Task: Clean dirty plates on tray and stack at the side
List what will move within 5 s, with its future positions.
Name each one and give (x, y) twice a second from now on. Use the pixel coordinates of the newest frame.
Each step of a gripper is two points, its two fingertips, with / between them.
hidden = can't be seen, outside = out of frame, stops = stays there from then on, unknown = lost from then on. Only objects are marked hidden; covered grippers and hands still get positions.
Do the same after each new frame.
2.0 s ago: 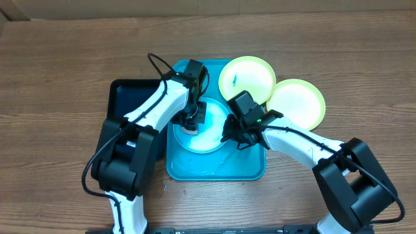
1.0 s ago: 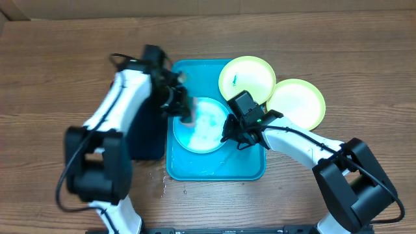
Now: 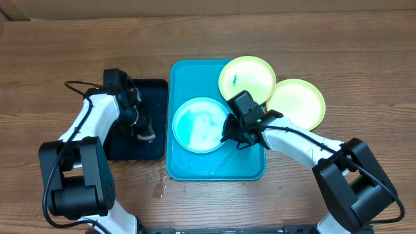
light blue plate: (202, 125) (202, 125) (202, 125) (202, 125) (202, 125) (201, 125) (201, 124) (198, 113) (194, 100) (169, 94) (145, 93)
green and pink sponge: (144, 130) (155, 124) (159, 123) (155, 125) (143, 129) stops
robot's left gripper: (145, 128)/(145, 127) (160, 123)/(161, 123) (162, 123)/(162, 123) (156, 126)/(156, 126) (142, 127)/(143, 127) (134, 132)/(150, 126) (112, 111)/(137, 100) (109, 112)/(138, 99) stops
robot's right gripper: (229, 134)/(229, 134) (229, 134)/(229, 134) (229, 133)/(229, 134) (225, 131)/(233, 134) (227, 130)/(232, 132) (229, 132)/(231, 133) (229, 131)/(230, 131) (230, 132)/(230, 132) (228, 110)/(229, 110) (200, 95)/(200, 95) (179, 98)/(179, 98)

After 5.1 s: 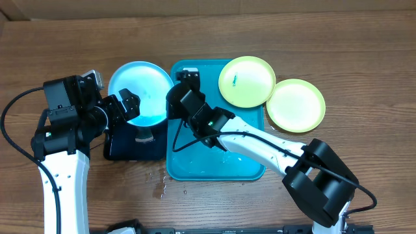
light blue plate: (141, 94) (135, 75) (129, 64) (121, 56) (115, 54) (116, 54) (124, 62) (138, 83) (147, 83) (187, 74) (236, 67)
robot's right gripper: (176, 94)/(177, 94) (173, 71)/(173, 71) (167, 56)/(167, 56) (160, 47)/(160, 47) (155, 45)/(155, 45) (155, 45)/(155, 44) (157, 44)/(157, 44) (168, 69)/(168, 69) (180, 79)/(180, 79) (218, 81)/(218, 81) (264, 77)/(265, 77)

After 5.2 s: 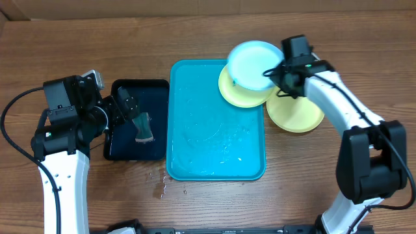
light blue plate: (256, 65) (283, 82) (294, 97) (294, 105) stops
yellow plate with blue smear: (247, 81) (241, 84) (237, 86) stops
robot's right gripper: (284, 85)/(284, 85) (317, 108)/(317, 108) (317, 121)/(318, 121) (319, 125)/(319, 125) (308, 117)/(329, 133) (281, 100)/(296, 110) (260, 93)/(270, 96) stops

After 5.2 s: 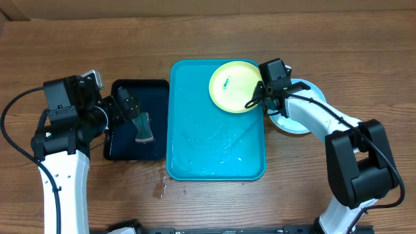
yellow plate with blue smear: (237, 86) (235, 90) (224, 100) (219, 111) (216, 117) (213, 117) (211, 117) (210, 117) stops
robot's left gripper: (109, 113)/(138, 99) (109, 113)/(138, 99) (109, 113)/(138, 99) (109, 113)/(138, 99) (109, 113)/(138, 99) (109, 113)/(138, 99) (109, 112)/(138, 99) (114, 116)/(141, 105) (134, 125)/(150, 120) (136, 128)/(146, 126) (140, 131)/(144, 130)
robot's right gripper: (264, 99)/(267, 99) (263, 100)/(263, 100) (251, 110)/(252, 110) (248, 120)/(249, 120) (242, 120)/(247, 120) (241, 124)/(242, 125) (237, 124)/(243, 126) (237, 126)/(238, 126) stops

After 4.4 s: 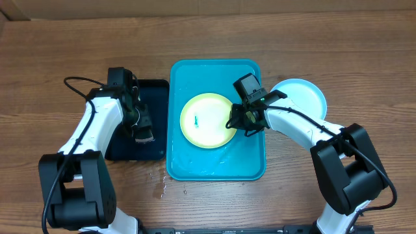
green and pink sponge: (143, 127) (143, 127) (143, 127) (140, 119) (138, 116) (138, 116) (140, 116) (140, 117) (139, 119) (139, 121) (138, 123)
robot's left gripper: (135, 129)/(148, 125) (139, 130)/(144, 128) (143, 129)/(143, 129) (136, 113)/(136, 113) (133, 112)/(139, 111) (134, 113)/(140, 112) (135, 114)/(140, 112) (138, 116)/(138, 116) (138, 118)/(138, 118) (139, 120)/(139, 120) (139, 122)/(139, 122)

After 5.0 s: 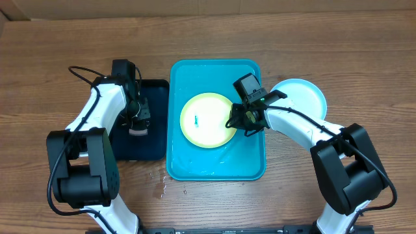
yellow plate with blue smear: (209, 120) (204, 122) (199, 123) (198, 124) (198, 124) (198, 123) (198, 123) stops
green and pink sponge: (138, 123) (161, 115) (183, 107) (192, 108) (192, 117) (191, 117) (187, 119) (192, 120) (203, 121) (196, 121) (190, 121)
robot's left gripper: (139, 122)/(139, 122) (146, 88)/(146, 88) (186, 97)/(186, 97) (190, 107)/(191, 107) (193, 117)/(193, 117) (189, 116)/(189, 116) (185, 118)/(185, 118) (188, 121)/(188, 121) (208, 118)/(208, 118) (188, 109)/(188, 109) (190, 122)/(190, 122)
robot's right gripper: (237, 125)/(238, 125) (234, 125)/(234, 125) (226, 130)/(227, 130) (226, 129)/(231, 130) (227, 128)/(229, 129) stops

